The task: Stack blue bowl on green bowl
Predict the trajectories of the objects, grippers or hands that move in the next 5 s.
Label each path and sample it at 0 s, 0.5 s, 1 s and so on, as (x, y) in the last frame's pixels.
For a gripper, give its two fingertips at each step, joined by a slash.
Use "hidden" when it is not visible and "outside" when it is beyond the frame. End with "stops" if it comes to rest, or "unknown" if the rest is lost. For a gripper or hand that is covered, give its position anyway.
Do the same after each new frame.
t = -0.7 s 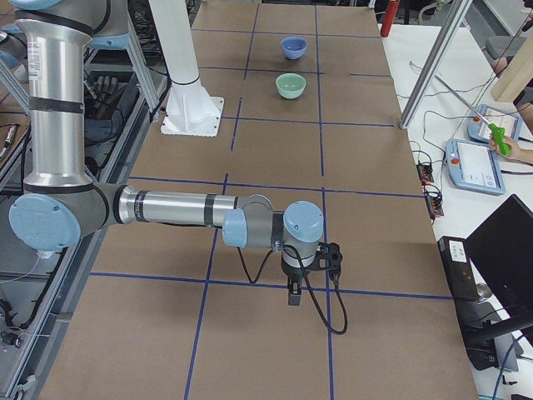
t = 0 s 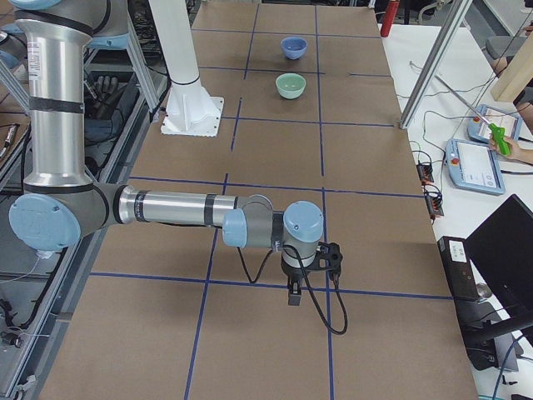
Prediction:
blue bowl: (293, 47) (293, 47) (293, 47) (293, 48) (294, 48) (295, 48) (297, 37) (300, 17) (300, 19) (296, 38) (294, 55)
right gripper: outside outside outside (301, 28)/(301, 24) (299, 34)/(299, 31) (297, 41)/(297, 38) (298, 32)/(298, 29) (301, 11)/(301, 9) (299, 14)/(299, 11) (294, 33)/(294, 30) (291, 50)/(291, 48)

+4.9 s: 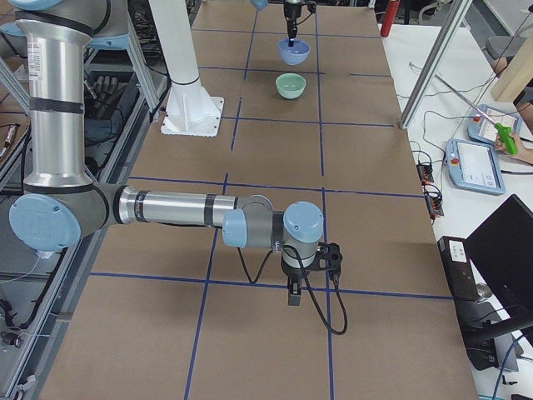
blue bowl: (294, 52) (293, 64) (292, 74) (291, 79) stops
right gripper: (291, 47)/(291, 44) (290, 59)/(290, 56) (290, 67)/(290, 64) (292, 67)/(291, 63) outside outside outside outside outside outside outside

